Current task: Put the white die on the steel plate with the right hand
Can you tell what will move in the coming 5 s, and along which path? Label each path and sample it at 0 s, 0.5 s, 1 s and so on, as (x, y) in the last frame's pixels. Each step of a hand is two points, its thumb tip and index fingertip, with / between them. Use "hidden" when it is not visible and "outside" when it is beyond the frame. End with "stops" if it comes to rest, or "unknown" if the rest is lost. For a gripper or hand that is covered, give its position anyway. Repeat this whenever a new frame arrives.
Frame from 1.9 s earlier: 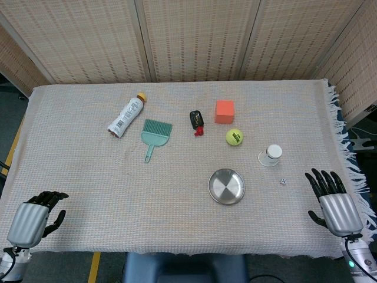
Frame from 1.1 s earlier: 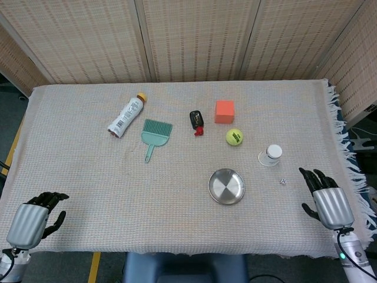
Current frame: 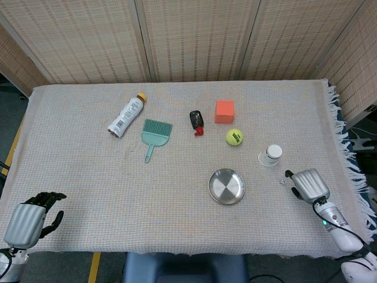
small white die: (283, 182) (283, 182) (283, 182) (283, 182) (283, 182) (281, 182) (262, 184) (236, 187) (234, 190) stops
right robot hand: (293, 189)/(287, 175) (293, 189)/(288, 176) (291, 188)/(287, 176) (288, 187)/(284, 176) (285, 186)/(282, 177) (282, 186)/(279, 178) (264, 187)/(261, 179) (240, 190)/(236, 180) (244, 186)/(235, 166) (258, 171)/(250, 150) (263, 162)/(257, 145)

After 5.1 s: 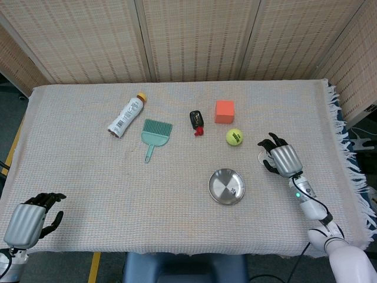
white paper cup: (270, 156) (269, 157) (265, 159) (237, 176) (229, 183) (227, 183) (227, 182) (226, 183) (227, 184) (235, 178) (236, 177)
round steel plate: (227, 186) (227, 186) (227, 186) (227, 186) (227, 186) (227, 186) (227, 185) (227, 186) (227, 185) (232, 180) (233, 180)
right robot hand: (264, 161)/(258, 144) (264, 161)/(260, 150) (260, 161)/(258, 154) (235, 177)/(233, 171) (228, 184)/(225, 178) (222, 185)/(219, 180) (221, 180)/(218, 176) (221, 185)/(219, 181) (221, 187)/(219, 183) (230, 178)/(228, 174) (231, 177)/(229, 173)

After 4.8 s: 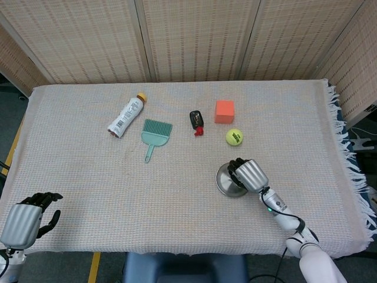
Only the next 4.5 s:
white paper cup: (237, 176) (235, 178) (236, 177) (235, 178) (236, 179) (245, 177) (268, 175) (279, 172) stops
right robot hand: (232, 176)/(230, 172) (230, 179)/(228, 176) (230, 179)/(228, 175) (228, 182)/(226, 178) (228, 181)/(227, 178) (237, 178)/(236, 174) (259, 176)/(258, 172) (273, 177)/(270, 165) (279, 180)/(274, 157) (283, 182)/(277, 154)

